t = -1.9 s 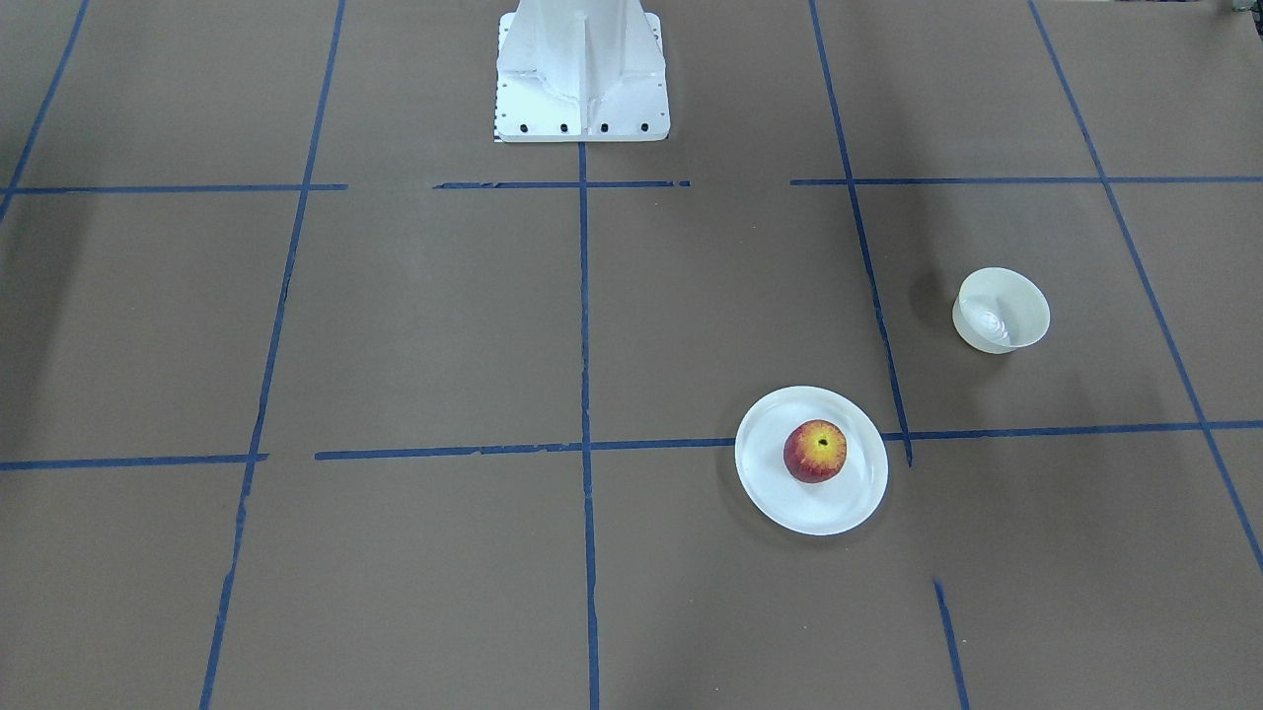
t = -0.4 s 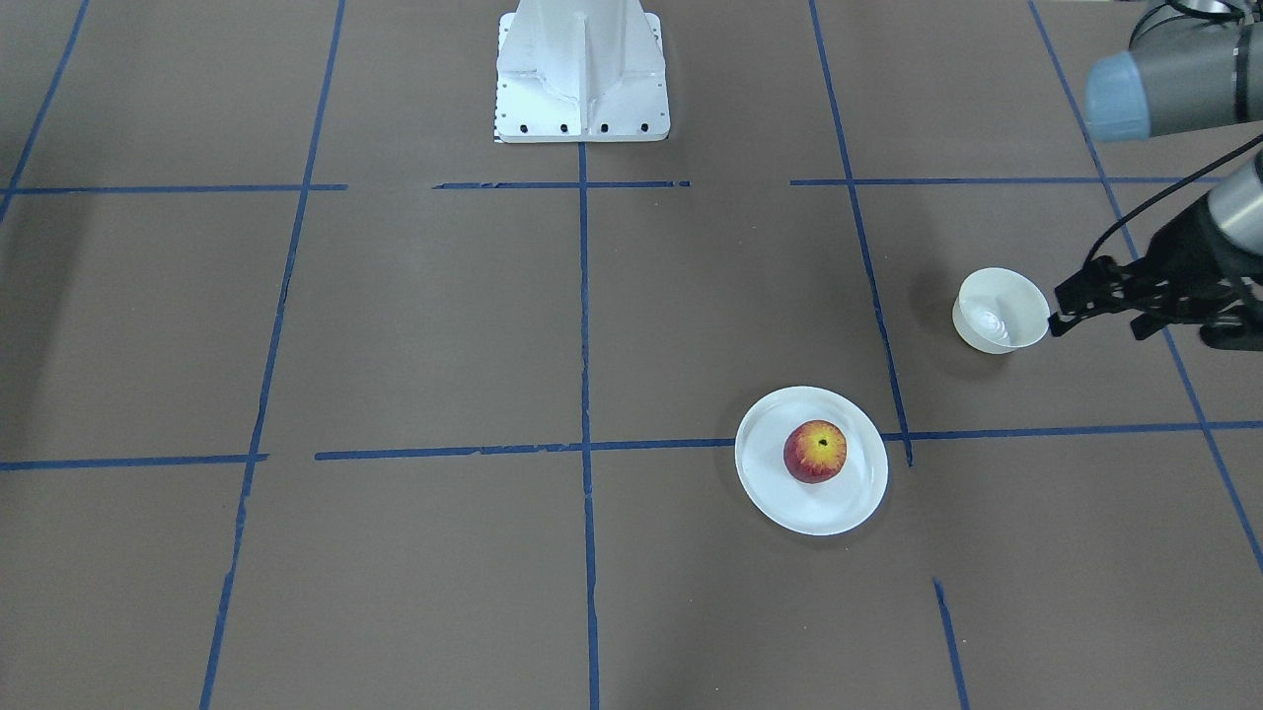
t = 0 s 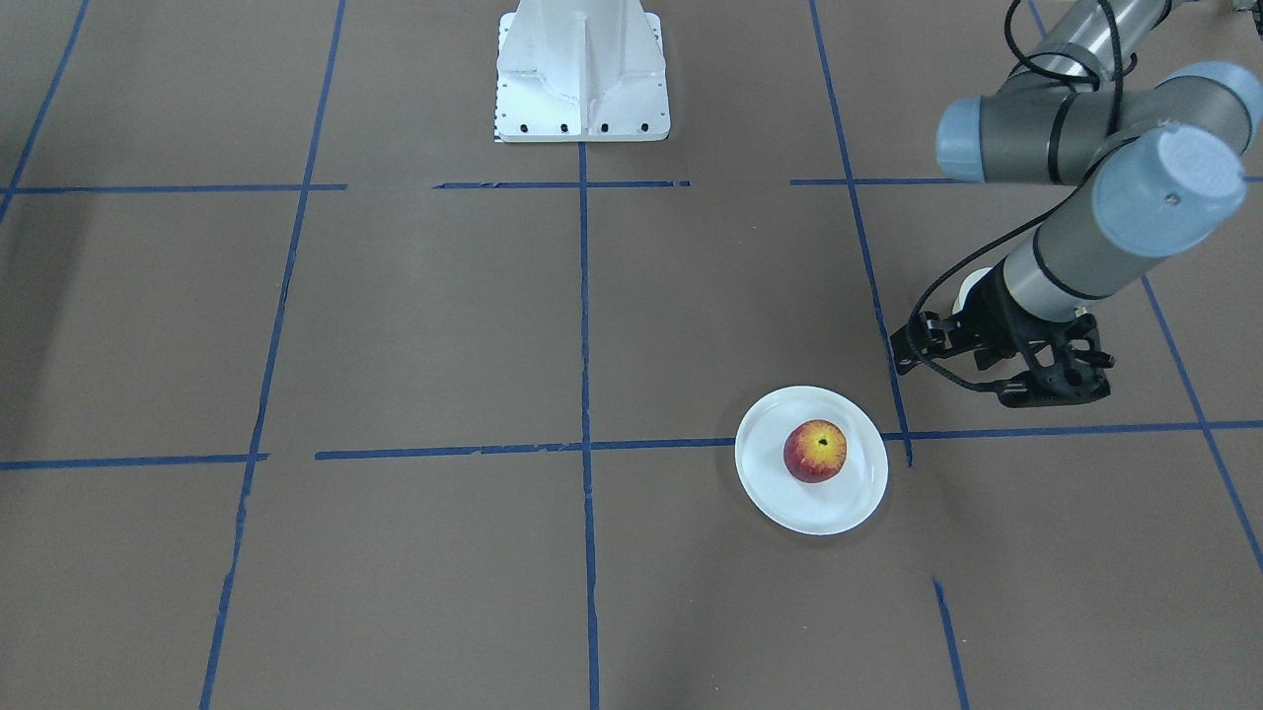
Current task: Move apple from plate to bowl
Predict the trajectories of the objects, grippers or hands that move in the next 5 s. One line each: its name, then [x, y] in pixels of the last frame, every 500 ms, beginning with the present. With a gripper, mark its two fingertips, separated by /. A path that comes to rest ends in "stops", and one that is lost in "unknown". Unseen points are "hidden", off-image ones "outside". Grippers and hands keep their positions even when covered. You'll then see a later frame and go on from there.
red-yellow apple: [815, 452] [815, 452] [815, 452] [815, 452] [816, 454] [824, 447] [842, 425] [881, 394] [945, 354] [1009, 315] [1018, 304]
robot's left gripper: [976, 365]/[902, 368] [907, 409]/[836, 417] [860, 435]/[790, 444] [848, 442]/[779, 451] [842, 443]/[774, 452] [837, 453]/[780, 460] [840, 440]/[788, 445] [914, 370]/[861, 370] [1008, 302]/[958, 299] [1037, 309]/[991, 306] [1032, 310]/[987, 308]

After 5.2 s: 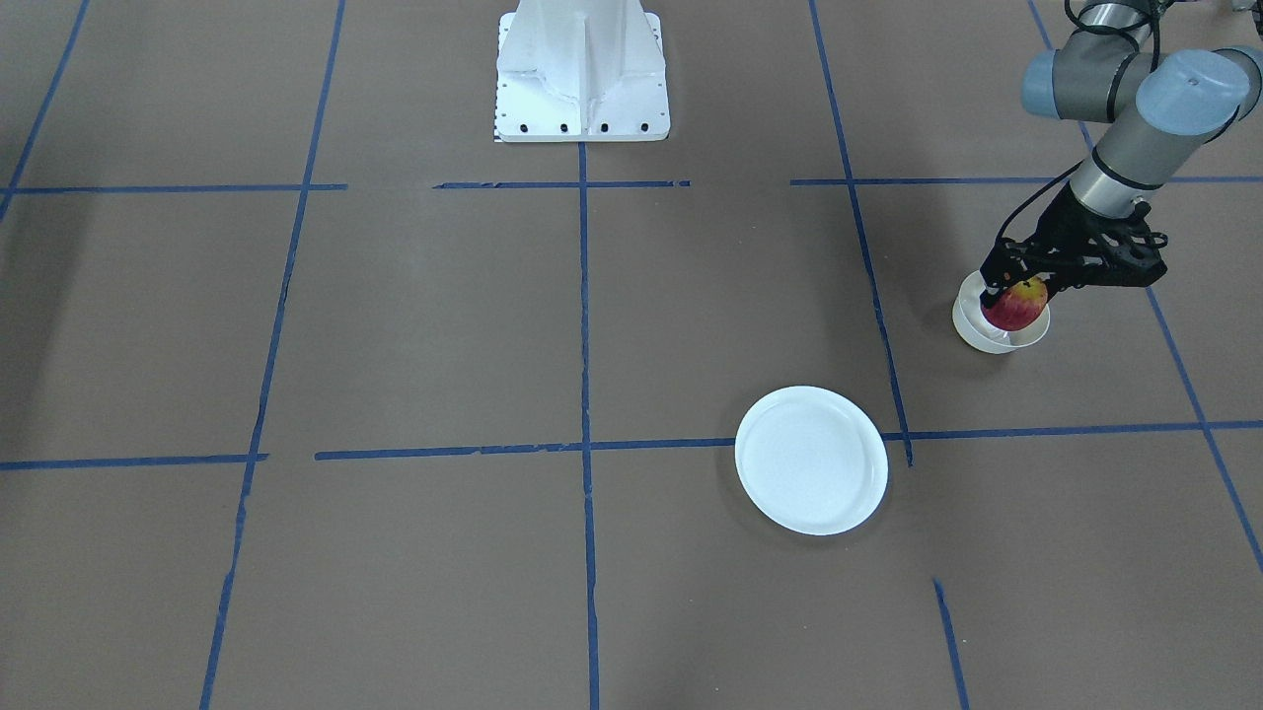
robot's left gripper: [1027, 309]/[982, 307] [1023, 308]/[976, 306] [1030, 301]/[971, 296] [1073, 303]/[1006, 294] [1217, 334]/[1128, 316] outside outside outside stops

